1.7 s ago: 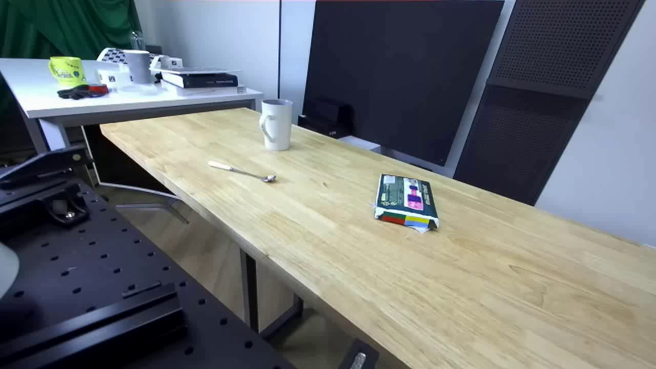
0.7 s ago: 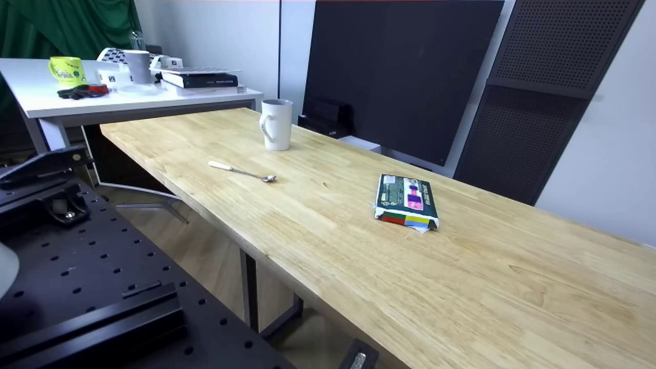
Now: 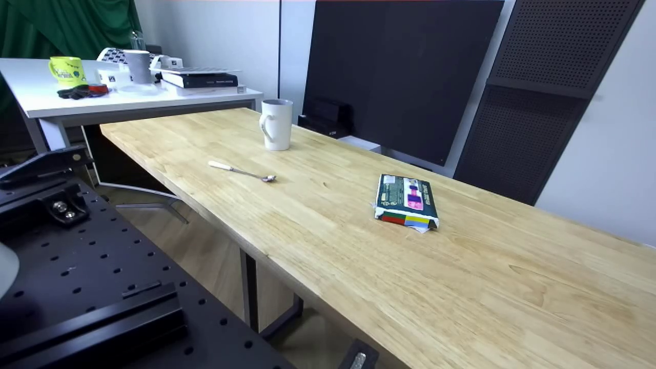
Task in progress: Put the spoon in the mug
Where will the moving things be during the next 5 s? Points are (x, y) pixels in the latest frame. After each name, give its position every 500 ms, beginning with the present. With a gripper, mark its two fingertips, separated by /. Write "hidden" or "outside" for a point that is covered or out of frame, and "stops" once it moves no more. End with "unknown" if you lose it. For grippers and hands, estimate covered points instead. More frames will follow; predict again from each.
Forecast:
gripper: outside outside (248, 7)/(251, 11) (227, 49)/(240, 46) (208, 71)/(224, 67) (210, 71)/(225, 67) (219, 81)/(235, 75) (217, 111)/(235, 103) (213, 133)/(233, 124) (213, 147)/(233, 138) (208, 157)/(228, 146)

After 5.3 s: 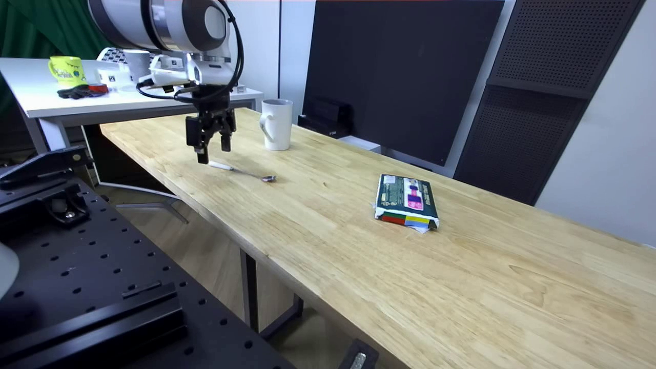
white-handled metal spoon: (242, 171) (242, 171) (249, 168) (255, 160) (266, 131) (277, 92) (282, 55) (281, 34) (286, 27) (287, 56) (278, 59)
gripper: (206, 161)/(226, 150) (210, 168)/(224, 159) (218, 164)/(222, 162) (225, 160)/(228, 159) (231, 132)/(234, 131) (242, 91)/(244, 90) (249, 49)/(250, 49) (244, 15)/(245, 14) (257, 9)/(259, 7) (263, 34)/(266, 33) (256, 35)/(259, 34)

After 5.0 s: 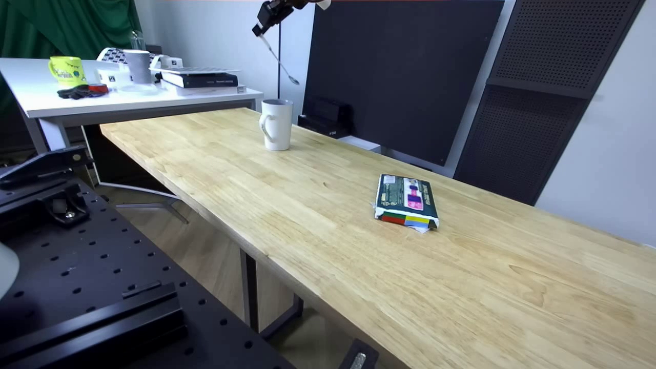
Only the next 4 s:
white-handled metal spoon: (278, 59) (274, 67) (269, 75) (266, 83) (265, 92) (281, 111) (285, 111) (278, 111) (272, 112)
gripper: (256, 35)/(259, 34) (250, 42)/(253, 42) (249, 50)/(252, 50) (253, 59)/(257, 59) (253, 69)/(256, 69) (248, 66)/(259, 67) (221, 40)/(236, 39) (209, 30)/(214, 31) (243, 31)/(233, 37)

